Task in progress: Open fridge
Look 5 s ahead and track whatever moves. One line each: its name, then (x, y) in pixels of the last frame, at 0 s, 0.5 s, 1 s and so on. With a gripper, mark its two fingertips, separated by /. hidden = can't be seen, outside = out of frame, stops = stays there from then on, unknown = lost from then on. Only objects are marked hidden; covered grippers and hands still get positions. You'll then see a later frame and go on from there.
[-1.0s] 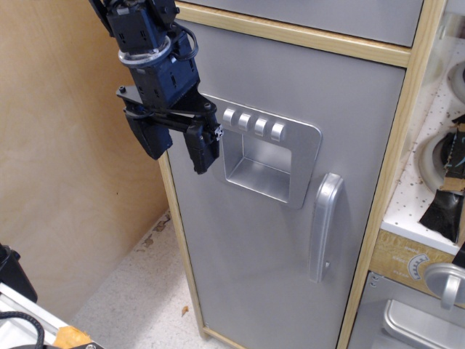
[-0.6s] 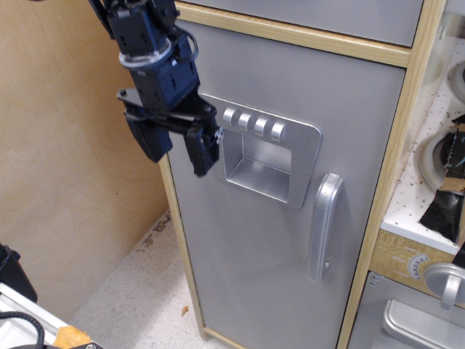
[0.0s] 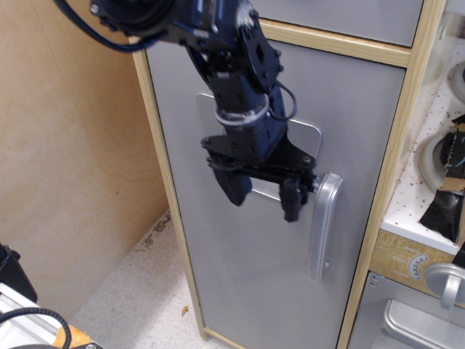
grey fridge door: (271, 189) (271, 189) (271, 189) (271, 189) (259, 196) (248, 202) (251, 200) (251, 200) (251, 200) (232, 205) (202, 209)
black robot gripper: (238, 205)/(291, 221) (266, 207)/(315, 223) (293, 206)/(342, 220) (307, 212)/(334, 221) (275, 246)/(299, 254) (250, 309)/(298, 325) (306, 324)/(379, 348) (382, 266)/(451, 294) (364, 215)/(424, 245) (300, 216)/(356, 241) (230, 194)/(282, 212)

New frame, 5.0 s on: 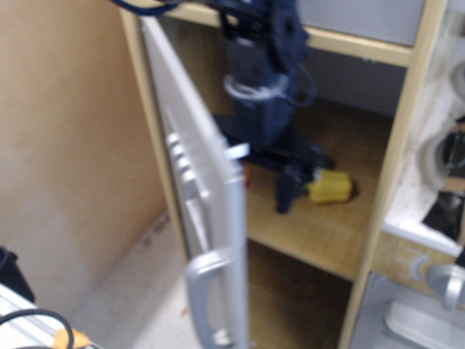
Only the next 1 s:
grey fridge door: (202, 209) (140, 229) (96, 234)
black robot gripper: (230, 194)/(282, 212) (164, 188)/(216, 205) (123, 181)/(175, 196)

